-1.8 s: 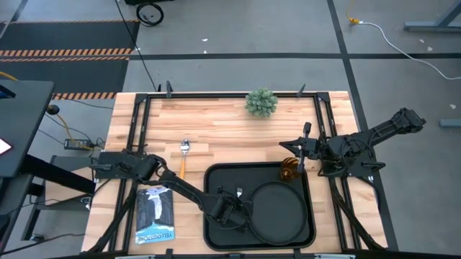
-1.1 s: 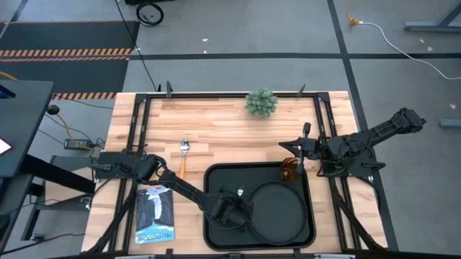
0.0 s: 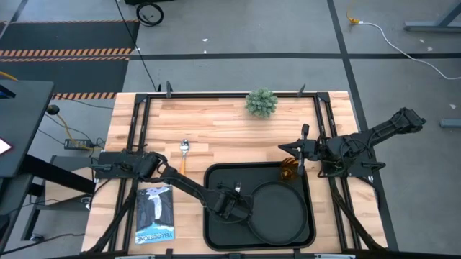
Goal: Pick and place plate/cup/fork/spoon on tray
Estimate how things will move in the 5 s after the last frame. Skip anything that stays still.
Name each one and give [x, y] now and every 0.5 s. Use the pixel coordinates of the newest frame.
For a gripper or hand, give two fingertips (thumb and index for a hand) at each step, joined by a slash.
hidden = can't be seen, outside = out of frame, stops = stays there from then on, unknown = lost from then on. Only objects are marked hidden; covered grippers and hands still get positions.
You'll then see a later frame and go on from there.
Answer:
robot's left gripper: [237, 196]/[238, 196] [234, 194]/[236, 194] [231, 191]/[236, 192] [231, 198]/[234, 199] [232, 198]/[234, 200] [234, 200]/[236, 201] [234, 204]/[235, 205] [232, 216]/[233, 218] [234, 217]/[235, 219] stops

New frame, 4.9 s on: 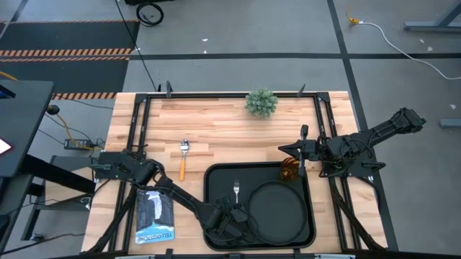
spoon with yellow-orange handle: [184, 160] [184, 160] [184, 160] [184, 160] [184, 160] [184, 160] [184, 160] [185, 161] [187, 162] [191, 165] [202, 176]
robot's left gripper: [236, 218]/[237, 220] [227, 205]/[228, 207] [214, 190]/[214, 190] [206, 181]/[206, 181] [189, 170]/[189, 170] [179, 164]/[186, 166] [182, 156]/[190, 158] [184, 157]/[189, 158] [186, 158]/[188, 158] [194, 161]/[196, 162] [209, 170]/[210, 170]

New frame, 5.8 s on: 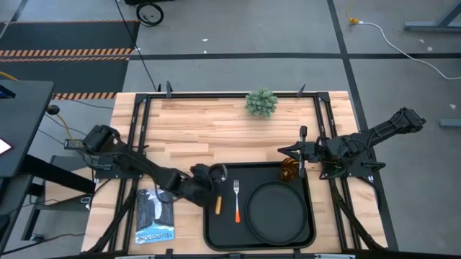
spoon with yellow-orange handle: [220, 192] [224, 199] [226, 203] stops
robot's left gripper: [223, 184]/[224, 184] [226, 195]/[228, 196] [226, 197]/[227, 198] [226, 195]/[228, 195] [225, 199]/[226, 199] [224, 200]/[227, 200] [222, 199]/[229, 199] [222, 196]/[232, 198] [233, 181]/[239, 190] [256, 179]/[257, 189] [260, 162]/[259, 167]
robot's right gripper: [278, 151]/[278, 150] [279, 154]/[279, 154] [278, 155]/[278, 155] [277, 156]/[277, 156] [277, 156]/[277, 156] [277, 156]/[277, 156] [278, 158]/[278, 158] [278, 158]/[278, 158] [284, 154]/[284, 154] [300, 159]/[300, 159] [299, 148]/[299, 148]

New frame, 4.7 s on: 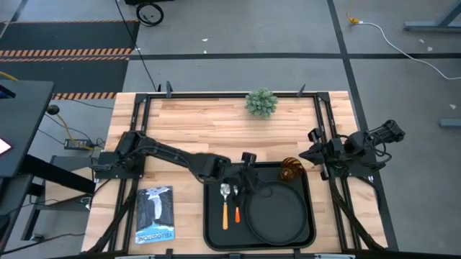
human hand: outside outside outside outside outside outside outside outside outside [7, 253]/[14, 252] [6, 222]/[12, 225]
robot's left gripper: [260, 178]/[259, 185] [256, 158]/[254, 162] [230, 167]/[230, 167] [203, 166]/[203, 167] [180, 166]/[180, 166] [169, 172]/[168, 172] [168, 182]/[168, 183] stops
robot's right gripper: [300, 155]/[300, 155] [300, 143]/[300, 143] [298, 140]/[298, 140] [297, 135]/[297, 135] [298, 130]/[299, 129] stops

